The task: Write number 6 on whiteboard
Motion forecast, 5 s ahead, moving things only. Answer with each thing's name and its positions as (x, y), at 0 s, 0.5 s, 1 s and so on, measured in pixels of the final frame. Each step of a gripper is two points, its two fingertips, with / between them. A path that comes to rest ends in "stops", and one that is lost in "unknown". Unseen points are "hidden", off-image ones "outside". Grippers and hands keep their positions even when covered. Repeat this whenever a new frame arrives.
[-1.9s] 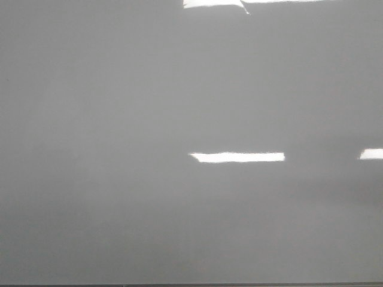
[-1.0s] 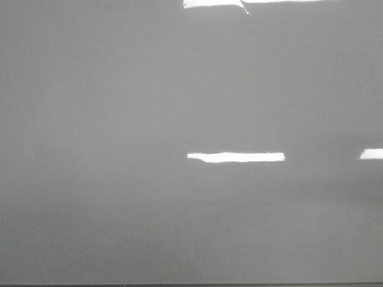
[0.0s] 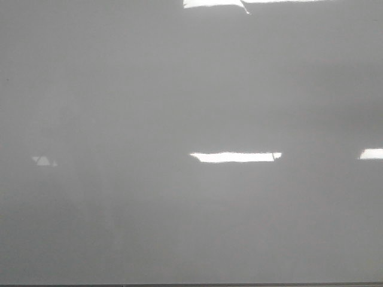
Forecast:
whiteboard marker with red magnet taped on: hidden hidden hidden hidden hidden hidden hidden hidden (1, 35) (86, 50) (152, 81)
left gripper: outside outside outside outside outside outside outside outside outside (81, 112)/(89, 94) (113, 144)/(123, 126)

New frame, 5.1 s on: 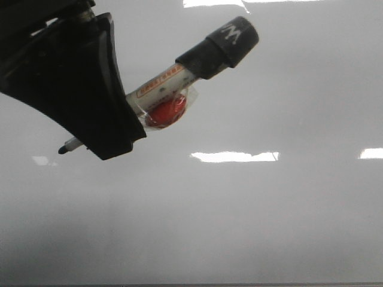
whiteboard marker with red magnet taped on: (162, 87) (174, 80) (175, 81) (247, 57) (331, 18) (370, 27) (328, 1) (287, 13) (255, 60) (257, 55) (286, 64)
left gripper: (120, 151)/(130, 133) (132, 144)/(142, 126) (133, 144)/(144, 127) (87, 82)/(99, 62) (23, 10)/(32, 0) outside outside outside outside outside outside
right gripper: outside (306, 68)/(276, 35) (219, 78)/(202, 52) (292, 49)/(270, 27) (377, 4)/(354, 0) outside outside (306, 14)/(301, 5) (273, 61)/(268, 49) (275, 56)/(268, 44) (312, 61)/(304, 45)

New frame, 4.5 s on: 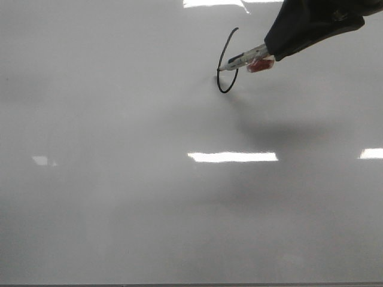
whiteboard marker with red magnet taped on: (257, 54) (287, 64) (316, 74) (339, 82) (336, 77) (335, 82) hidden hidden hidden hidden hidden
left gripper: outside outside outside (303, 139)/(318, 113) (298, 124)/(312, 100) (293, 127)/(309, 104) outside outside outside outside outside
right gripper: (275, 56)/(268, 44) (313, 61)/(305, 45) (352, 66)/(343, 46) (382, 70)/(372, 47) (382, 67)/(369, 44) (382, 66)/(367, 43) outside outside outside outside outside

